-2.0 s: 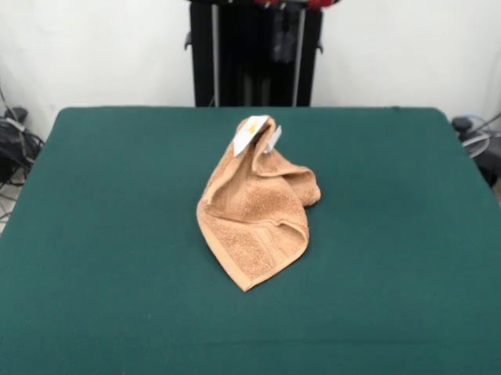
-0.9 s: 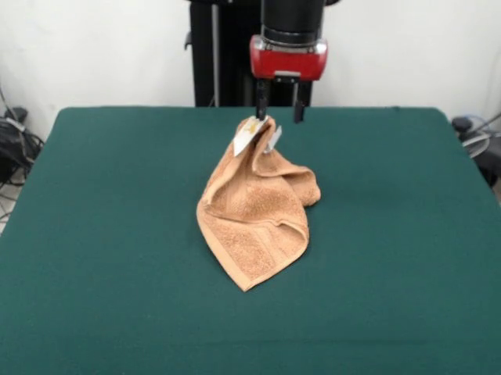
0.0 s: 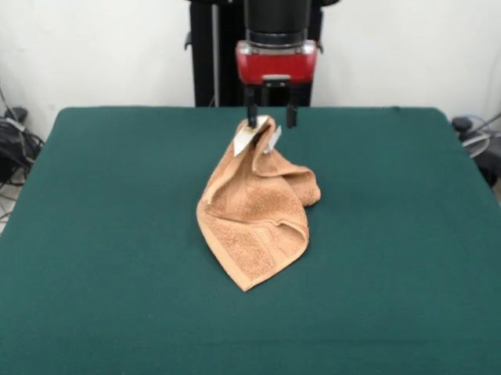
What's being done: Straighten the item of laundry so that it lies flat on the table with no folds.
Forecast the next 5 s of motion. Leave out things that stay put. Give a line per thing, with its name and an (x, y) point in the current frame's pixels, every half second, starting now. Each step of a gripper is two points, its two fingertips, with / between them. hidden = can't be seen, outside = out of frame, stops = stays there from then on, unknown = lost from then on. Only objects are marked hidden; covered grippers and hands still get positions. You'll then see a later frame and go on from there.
gripper: (286, 123)/(258, 124) (257, 115)/(228, 115) (288, 108)/(262, 108) (306, 104)/(281, 105) (278, 105)/(252, 104) (255, 108)/(229, 106) (271, 119)/(246, 118) (295, 126)/(271, 127) (286, 128)/(286, 128) (281, 128)/(281, 128) (266, 121)/(266, 121)

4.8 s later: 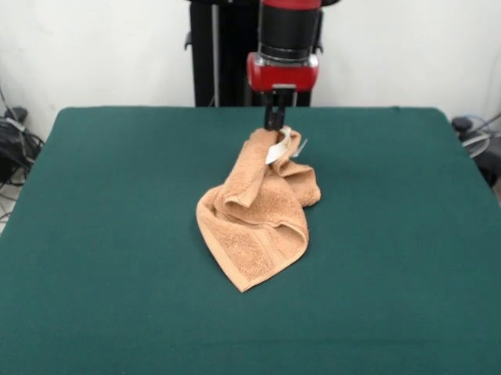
gripper: (275, 127)/(275, 127) (252, 98)/(252, 98) (252, 84)/(252, 84) (267, 109)/(267, 109) (286, 139)/(286, 139) (287, 146)/(287, 146) (291, 147)/(268, 147) (291, 152)/(264, 152) (288, 165)/(262, 165) (269, 172)/(243, 171) (259, 172)/(232, 171)

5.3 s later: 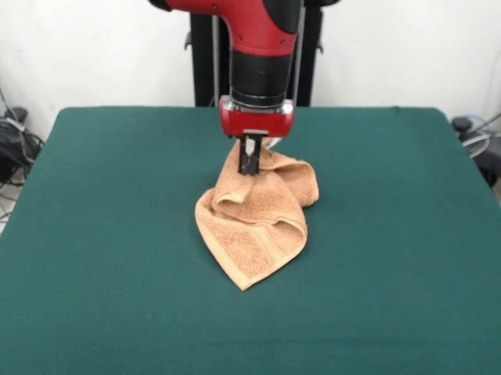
orange towel: (255, 206) (256, 207) (257, 208) (256, 207) (253, 205) (248, 203) (246, 204) (244, 203) (235, 199) (208, 188) (193, 179)
gripper: (251, 171)/(250, 171) (265, 173)/(265, 173) (263, 173)/(263, 173) (257, 174)/(256, 174) (265, 178)/(239, 177) (251, 182)/(226, 181) (233, 183)/(233, 183) (232, 184)/(232, 184) (210, 186)/(210, 186) (143, 173)/(143, 173) (123, 173)/(123, 173)

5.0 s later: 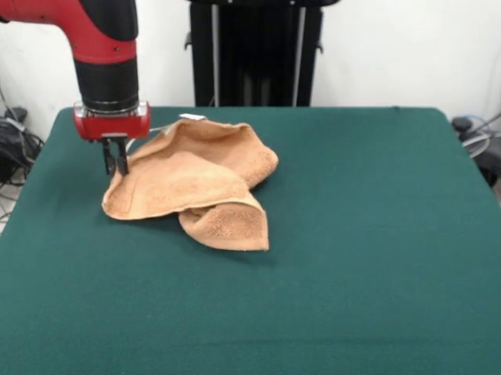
orange towel: (193, 179) (188, 183) (159, 185) (120, 225) (129, 257) (141, 268) (131, 278) stops
gripper: (123, 173)/(123, 173) (121, 177)/(121, 177) (67, 193)/(67, 193) (18, 213)/(18, 213) (59, 228)/(59, 228) (120, 236)/(115, 237) (168, 227)/(134, 234) (143, 223)/(107, 229) (144, 231)/(108, 236) (158, 253)/(126, 260) (172, 269)/(143, 277)

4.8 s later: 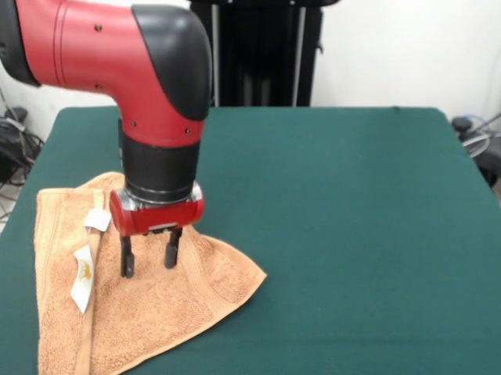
gripper: (167, 264)/(137, 272) (171, 274)/(141, 282) (135, 253)/(102, 259) (104, 235)/(67, 238) (111, 237)/(75, 241) (127, 244)/(93, 248) (138, 247)/(105, 252) (139, 248)/(107, 253) (146, 250)/(115, 256) (124, 247)/(93, 251) (93, 245)/(61, 248)

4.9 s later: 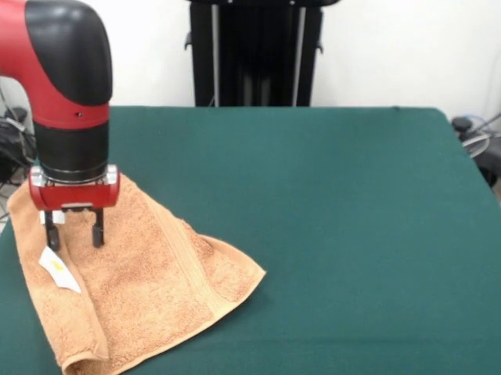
orange towel: (123, 273) (120, 273) (117, 276) (112, 279) (106, 280) stops
gripper: (96, 244)/(64, 247) (92, 250)/(60, 254) (87, 257)/(54, 260) (32, 266)/outside outside outside (101, 232)/(61, 246) (200, 220)/(160, 226) (195, 230)/(156, 233) (195, 221)/(161, 223) (198, 204)/(167, 206)

